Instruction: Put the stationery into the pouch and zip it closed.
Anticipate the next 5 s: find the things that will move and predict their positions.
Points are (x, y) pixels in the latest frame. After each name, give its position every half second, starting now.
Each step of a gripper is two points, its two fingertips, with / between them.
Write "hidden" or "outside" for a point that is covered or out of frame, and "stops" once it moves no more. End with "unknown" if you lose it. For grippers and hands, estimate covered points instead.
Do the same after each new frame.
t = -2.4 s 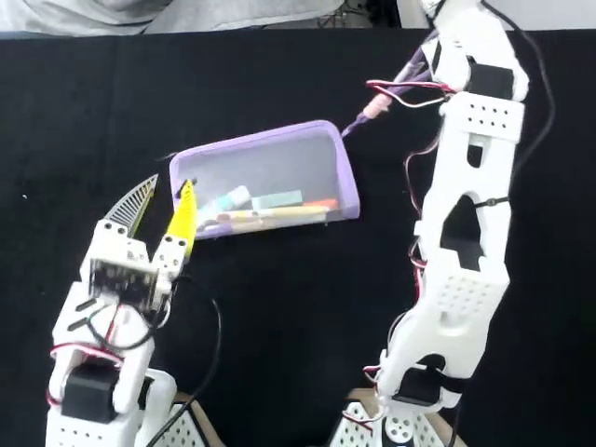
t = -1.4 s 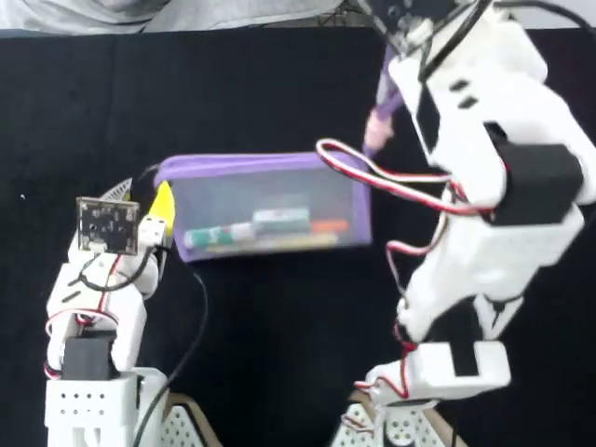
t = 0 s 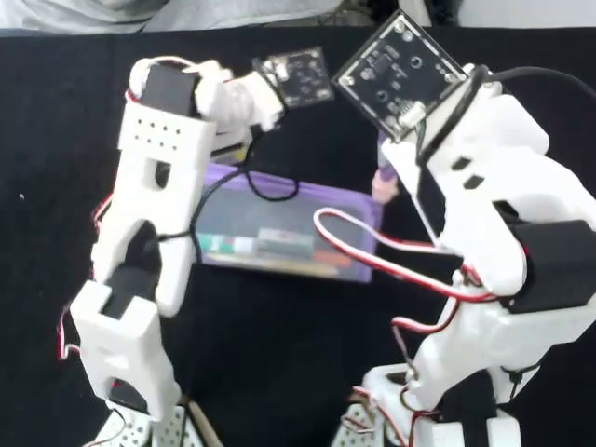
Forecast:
purple mesh zipper pouch: (277, 223) (273, 246) (270, 248) (266, 231) (274, 227) (274, 229) (272, 233) (270, 244) (246, 212) (222, 181) (210, 250)
left gripper: (231, 146)/(242, 158) (236, 168)/(243, 182) (229, 181)/(233, 196) (228, 189)/(231, 208) (228, 187)/(230, 208) (225, 175)/(229, 193) (226, 188)/(227, 205) (223, 201)/(222, 218) (201, 197)/(201, 210) (180, 193)/(181, 201) (163, 252)/(165, 261)
right gripper: (383, 133)/(407, 111) (383, 132)/(407, 110) (381, 133)/(405, 112) (381, 134)/(405, 112) (380, 135)/(404, 113) (380, 135)/(404, 113) (380, 135)/(404, 113) (380, 135)/(404, 113) (379, 134)/(403, 113) (377, 133)/(401, 113) (362, 133)/(378, 119)

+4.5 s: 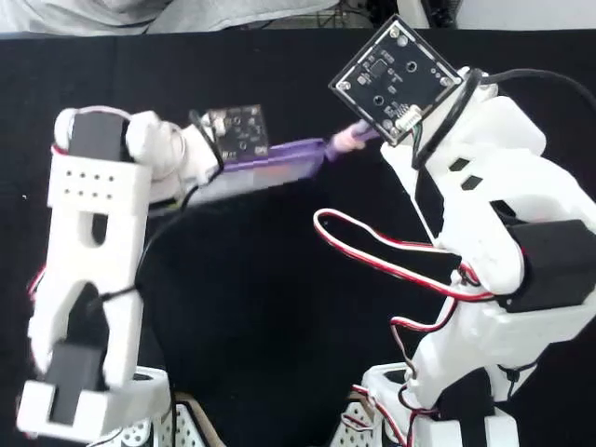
purple mesh zipper pouch: (222, 181) (210, 250) (197, 250) (186, 241) (174, 232) (167, 227) (172, 262) (181, 299) (181, 299) (181, 299) (185, 296)
left gripper: (180, 193)/(181, 201) (163, 252)/(165, 261) (166, 255)/(169, 263) (160, 244)/(163, 251) (154, 232)/(158, 239) (143, 213)/(154, 226) (127, 196)/(151, 222) (144, 226)/(170, 250) (103, 274)/(132, 284) (58, 312)/(86, 317) (71, 315)/(96, 321)
right gripper: (377, 133)/(401, 113) (362, 133)/(378, 119) (362, 170)/(377, 156) (376, 193)/(390, 180) (389, 217)/(404, 204) (394, 227)/(408, 214) (393, 229)/(408, 216) (388, 232)/(402, 219) (353, 237)/(367, 225) (332, 244)/(346, 232) (319, 250)/(333, 238)

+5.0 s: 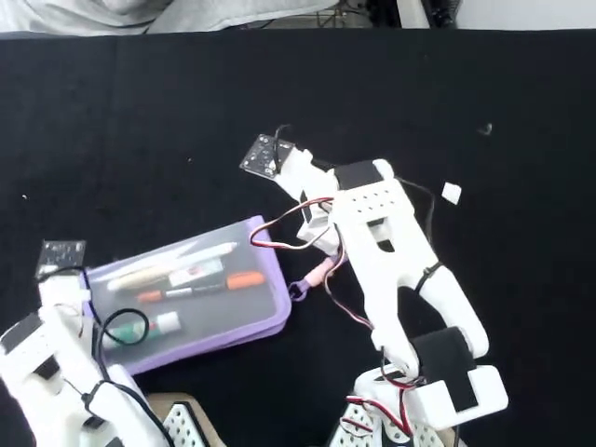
purple mesh zipper pouch: (185, 296) (195, 288) (197, 287) (197, 287) (197, 287) (197, 284) (205, 271) (209, 267) stops
left gripper: (71, 315)/(96, 321) (94, 267)/(121, 272) (94, 245)/(123, 249) (92, 274)/(120, 276) (98, 293)/(126, 312) (102, 296)/(128, 327) (117, 260)/(138, 275) (137, 239)/(161, 258) (162, 251)/(188, 277) (193, 276)/(215, 312) (214, 297)/(217, 339)
right gripper: (319, 250)/(333, 238) (319, 250)/(333, 238) (319, 250)/(333, 238) (319, 250)/(333, 238) (319, 250)/(333, 238) (319, 250)/(333, 238) (319, 250)/(333, 238) (318, 249)/(332, 237) (319, 242)/(333, 230) (325, 230)/(340, 218) (342, 213)/(358, 201)

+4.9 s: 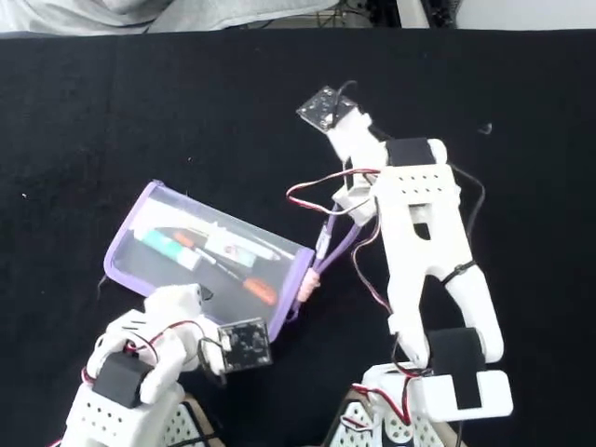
purple mesh zipper pouch: (210, 265) (210, 265) (210, 262) (210, 247) (208, 237) (201, 232) (190, 245) (184, 250) (176, 259) (175, 266) (175, 266)
left gripper: (210, 294)/(215, 338) (227, 309)/(225, 345) (241, 316)/(235, 344) (244, 296)/(243, 313) (245, 285)/(245, 296) (235, 277)/(236, 288) (219, 289)/(220, 299) (214, 292)/(215, 301) (208, 294)/(210, 302) (200, 292)/(202, 301) (205, 289)/(207, 299)
right gripper: (342, 213)/(358, 201) (344, 214)/(360, 202) (346, 215)/(361, 203) (346, 215)/(361, 203) (347, 206)/(363, 194) (347, 198)/(363, 186) (339, 190)/(355, 177) (335, 188)/(350, 176) (346, 187)/(361, 176) (357, 177)/(372, 167) (350, 164)/(365, 153)

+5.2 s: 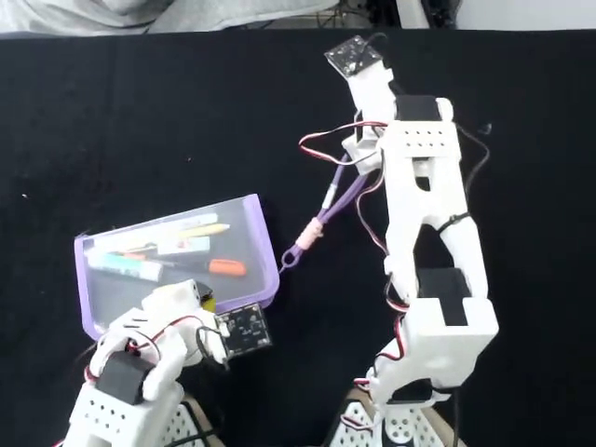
purple mesh zipper pouch: (175, 266) (178, 261) (178, 246) (177, 232) (171, 219) (156, 207) (141, 196) (113, 188) (102, 178) (167, 162) (193, 156)
left gripper: (210, 290)/(213, 300) (229, 295)/(233, 315) (226, 273)/(241, 297) (223, 251)/(249, 278) (210, 232)/(247, 257) (184, 214)/(227, 230) (158, 197)/(208, 204) (126, 190)/(177, 192) (109, 188)/(160, 189) (161, 191)/(209, 201) (193, 189)/(241, 207)
right gripper: (351, 157)/(367, 147) (356, 143)/(372, 132) (321, 132)/(337, 120) (286, 120)/(302, 109) (252, 112)/(268, 99) (219, 109)/(236, 94) (187, 106)/(204, 89) (212, 78)/(228, 61) (250, 46)/(266, 31) (287, 26)/(302, 11) (277, 23)/(292, 6)

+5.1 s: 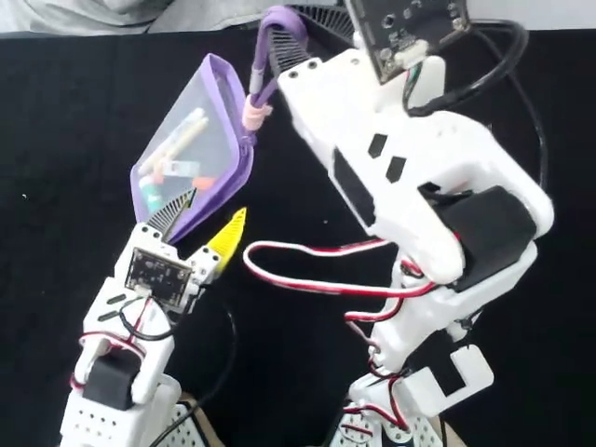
purple mesh zipper pouch: (193, 156) (193, 156) (193, 155) (194, 156) (193, 154) (184, 163) (183, 176) (190, 198) (191, 204) (193, 226) (190, 239)
left gripper: (197, 188)/(245, 208) (200, 185)/(247, 204) (199, 180)/(247, 201) (223, 171)/(267, 197) (210, 153)/(252, 174) (209, 155)/(225, 169) (192, 173)/(207, 187) (198, 196)/(214, 209) (202, 196)/(219, 208) (212, 199)/(227, 208) (214, 203)/(230, 210)
right gripper: (269, 25)/(284, 7) (244, 35)/(260, 16) (230, 41)/(247, 21) (229, 43)/(246, 22) (229, 42)/(246, 22) (230, 41)/(247, 21) (284, 22)/(302, 6) (335, 2)/(354, 0) outside outside (335, 41)/(353, 31)

